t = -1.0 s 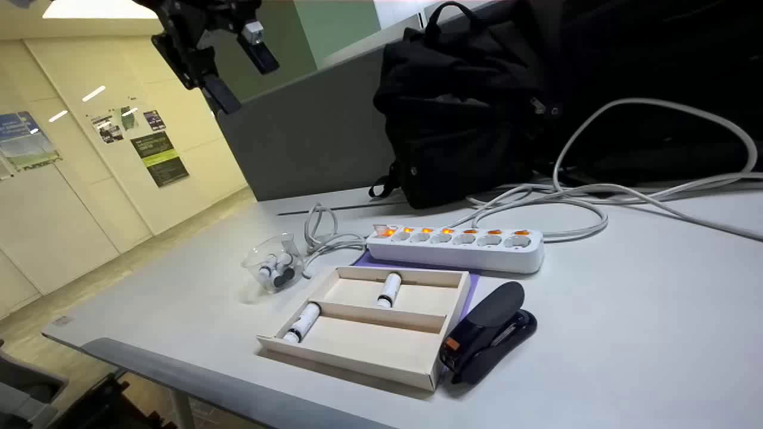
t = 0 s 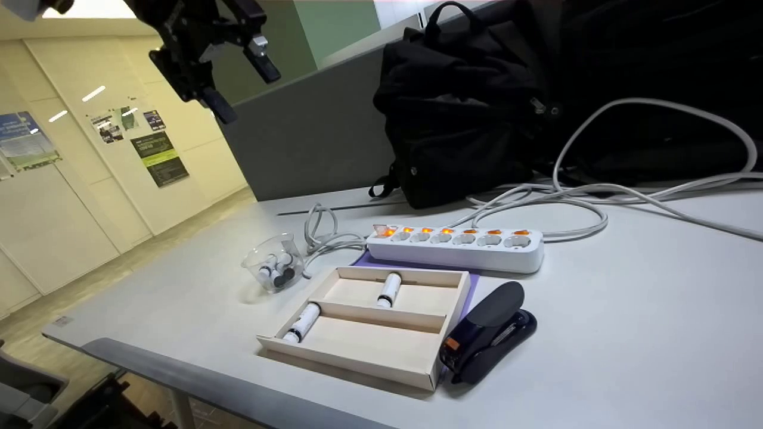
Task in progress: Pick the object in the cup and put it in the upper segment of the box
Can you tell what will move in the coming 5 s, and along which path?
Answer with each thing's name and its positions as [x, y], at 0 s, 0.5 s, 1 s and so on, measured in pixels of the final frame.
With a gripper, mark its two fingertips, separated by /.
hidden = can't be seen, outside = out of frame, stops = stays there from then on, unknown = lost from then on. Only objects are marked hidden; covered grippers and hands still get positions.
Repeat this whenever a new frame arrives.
gripper: [273, 83]/[233, 121] [270, 135]/[230, 169] [274, 173]/[239, 202] [281, 188]/[247, 215] [284, 198]/[251, 226] [279, 213]/[249, 242] [289, 236]/[269, 254] [287, 240]/[264, 258] [282, 246]/[259, 263] [286, 248]/[255, 271] [282, 254]/[263, 268]

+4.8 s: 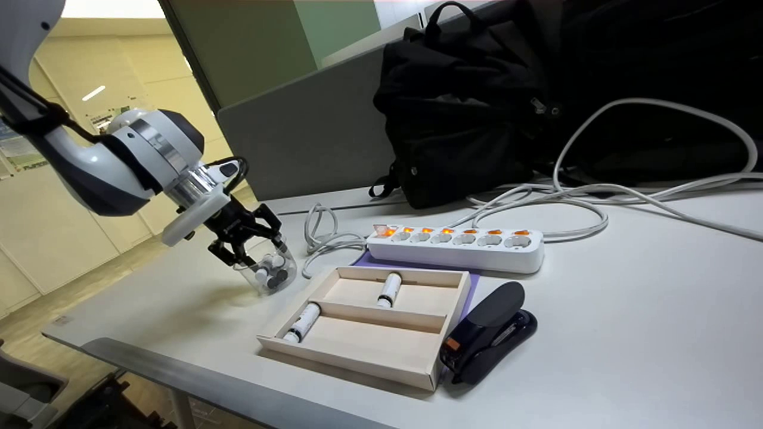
small white bottle with black cap: [265, 269] [272, 266] [273, 265] [262, 265] [248, 266] [233, 267] [247, 263] [269, 257] [291, 251] [330, 271] [344, 283]
clear plastic cup with small bottles: [266, 267] [274, 263] [278, 260] [269, 262] [256, 266] [243, 270] stops
gripper: [284, 251]/[259, 269] [276, 258]/[267, 265] [283, 261]/[268, 272] [292, 263]/[279, 272] [291, 268]/[281, 272] [244, 277]/[233, 279] [232, 256]/[220, 257] [261, 224]/[249, 226] [303, 260]/[290, 264] [349, 276]/[336, 279] [362, 296]/[350, 298]

